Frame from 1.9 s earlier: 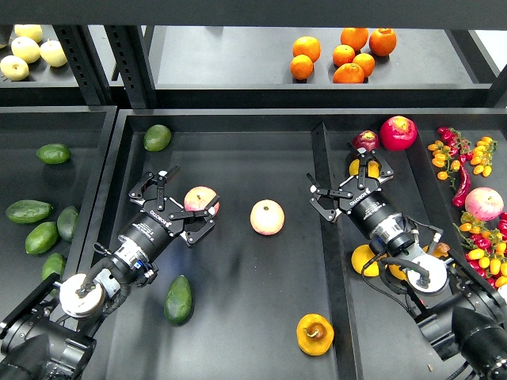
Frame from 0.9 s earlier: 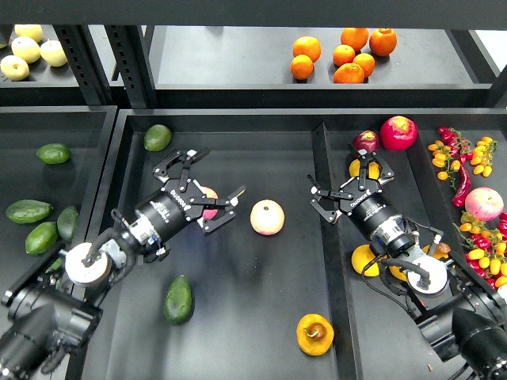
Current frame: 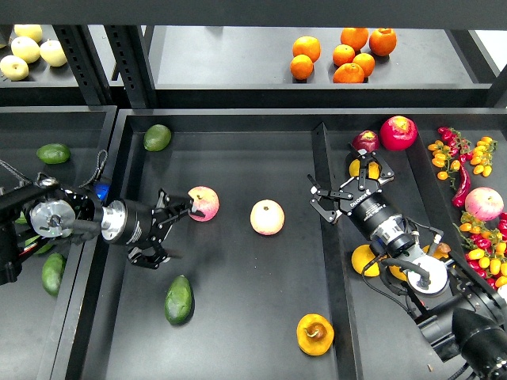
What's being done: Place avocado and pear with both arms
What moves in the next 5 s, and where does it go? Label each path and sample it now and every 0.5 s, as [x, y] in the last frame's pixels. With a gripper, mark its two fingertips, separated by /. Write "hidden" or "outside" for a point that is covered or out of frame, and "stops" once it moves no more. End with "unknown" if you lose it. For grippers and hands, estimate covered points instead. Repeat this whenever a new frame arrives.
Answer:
dark green avocado: [178, 300] [178, 300] [178, 300] [178, 300] [178, 301] [174, 305] [170, 299] [152, 275] [124, 243] [72, 233] [37, 237]
robot's left gripper: [195, 225]/[172, 260] [173, 260]/[140, 285] [175, 275]/[141, 298] [178, 286]/[144, 308] [180, 292]/[146, 313] [176, 297]/[146, 315] [164, 297]/[149, 306] [172, 272]/[160, 281] [119, 240]/[108, 251] [63, 232]/[52, 244] [26, 238]/[14, 252]
robot's right gripper: [356, 152]/[320, 178] [356, 153]/[321, 179] [357, 156]/[321, 182] [357, 157]/[321, 183] [357, 157]/[321, 183] [357, 157]/[321, 183] [357, 161]/[321, 186] stops

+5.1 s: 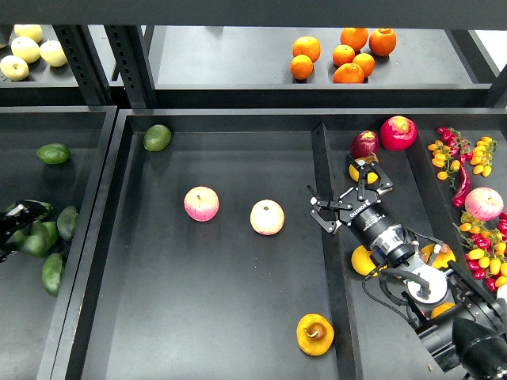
dark green avocado: [32, 237] [15, 249] [4, 260] [3, 269] [9, 273] [19, 288] stops
robot's left gripper: [21, 239]/[8, 253] outside outside outside outside [1, 273]/outside [3, 270]/outside [8, 261]/outside [36, 240]/[15, 274] [71, 194]/[63, 230] [143, 149]/[146, 188]

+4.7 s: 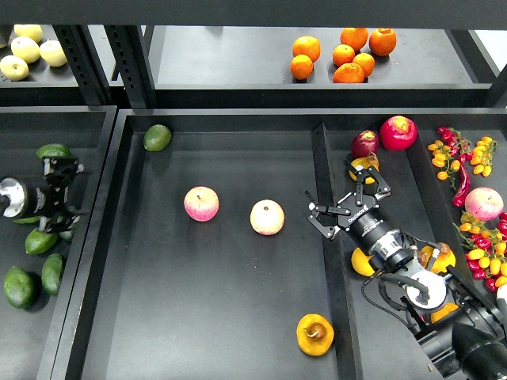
robot's left gripper: [101, 167]/[99, 205] [165, 141]/[174, 181] [192, 151]/[212, 190] [192, 167]/[216, 203] [172, 161]/[205, 189] [174, 165]/[208, 193] [172, 171]/[205, 198] [172, 174]/[205, 201] [172, 177]/[205, 204] stops
robot's right gripper: [353, 168]/[318, 194] [353, 168]/[318, 194] [354, 168]/[319, 194] [354, 169]/[319, 195] [347, 168]/[313, 196] [280, 157]/[257, 199] [263, 180]/[259, 228] [293, 208]/[308, 251] [306, 232]/[331, 269] [320, 268]/[351, 300] [322, 286]/[354, 316]

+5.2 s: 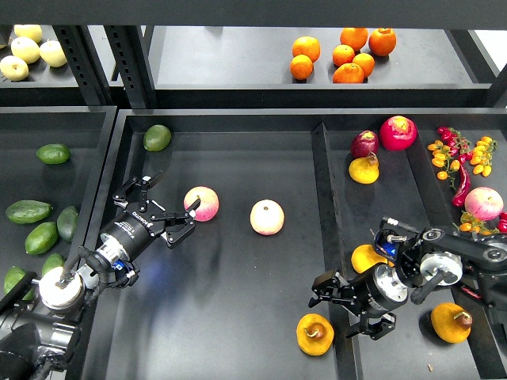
yellow pear: [315, 334] [315, 334] [315, 334] [314, 330] [308, 318] [302, 297] [327, 266] [365, 264] [399, 310] [398, 319] [394, 326]
robot's left gripper: [171, 180]/[204, 207] [171, 182]/[203, 209] [172, 183]/[204, 210] [174, 185]/[206, 212] [174, 187]/[206, 214] stops
robot's right gripper: [318, 290]/[349, 320] [315, 300]/[347, 330] [314, 308]/[343, 335] [318, 311]/[338, 330] [317, 316]/[322, 321] [316, 283]/[317, 285] [347, 252]/[348, 254] [403, 269]/[405, 272] [416, 304]/[418, 308] [409, 309]/[417, 329] [410, 280]/[426, 323]

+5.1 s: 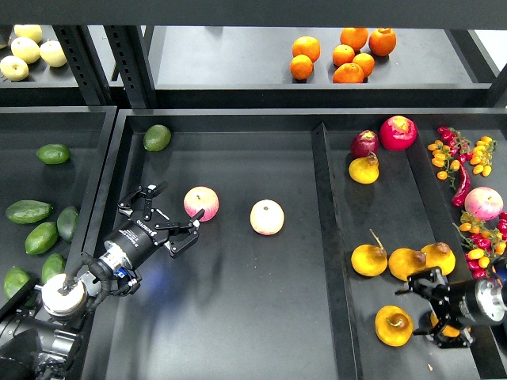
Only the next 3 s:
robot's left gripper: [176, 189]/[207, 217] [172, 186]/[204, 213] [166, 180]/[200, 206] [165, 178]/[199, 203] stops
robot's right gripper: [412, 268]/[427, 310] [435, 187]/[433, 231] [418, 142]/[403, 186] [386, 128]/[356, 164] [349, 146]/[316, 175] [378, 165]/[342, 187] [378, 166]/[342, 189]

